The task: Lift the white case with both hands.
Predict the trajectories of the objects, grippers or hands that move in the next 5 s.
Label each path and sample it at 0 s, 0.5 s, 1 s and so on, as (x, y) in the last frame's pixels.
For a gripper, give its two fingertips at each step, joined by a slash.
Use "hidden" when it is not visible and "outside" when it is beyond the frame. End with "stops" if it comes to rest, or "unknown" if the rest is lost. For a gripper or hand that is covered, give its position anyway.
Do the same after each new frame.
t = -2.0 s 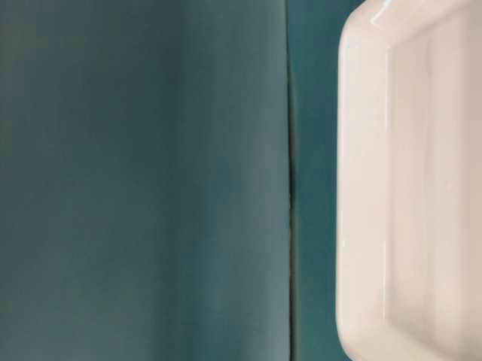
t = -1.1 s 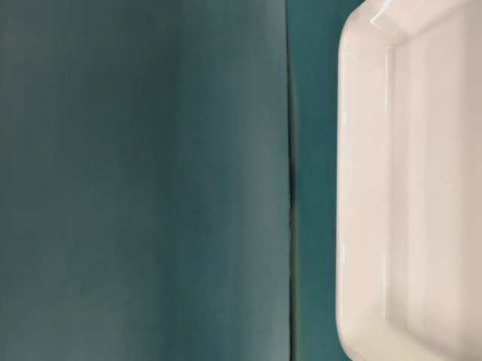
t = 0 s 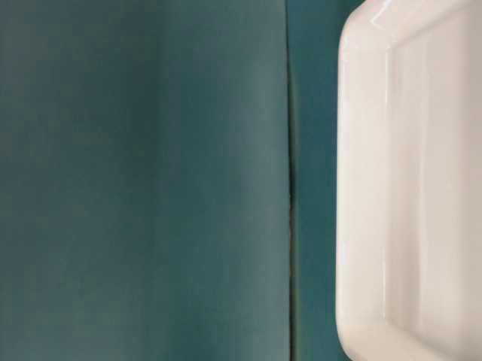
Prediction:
white case: (416, 182) (416, 182) (416, 182) (416, 182) (416, 182) (416, 182) (403, 179) (296, 173) (136, 172) hidden hidden
left gripper: outside outside (341, 355)/(346, 359) (361, 356)/(367, 359) (366, 351)/(376, 359) outside (368, 355)/(374, 359) outside outside outside outside
right gripper: outside outside outside (361, 35)/(375, 1) (371, 35)/(377, 0) (410, 13)/(407, 0) (382, 1)/(386, 0) outside outside outside outside

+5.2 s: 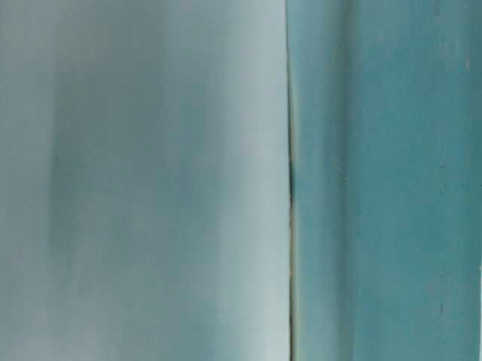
white case: hidden hidden hidden (17, 171) (123, 172) (252, 174) (359, 175) (388, 178) (406, 180) (414, 178) (415, 176)
left gripper: outside outside outside outside outside outside (312, 349)/(310, 359) (349, 354)/(354, 359) (386, 353)/(393, 359) (399, 350)/(400, 359) (401, 349)/(395, 359)
right gripper: outside outside outside outside outside outside outside (356, 4)/(362, 0) (388, 7)/(393, 0) (401, 5)/(406, 0) (401, 2)/(407, 0)

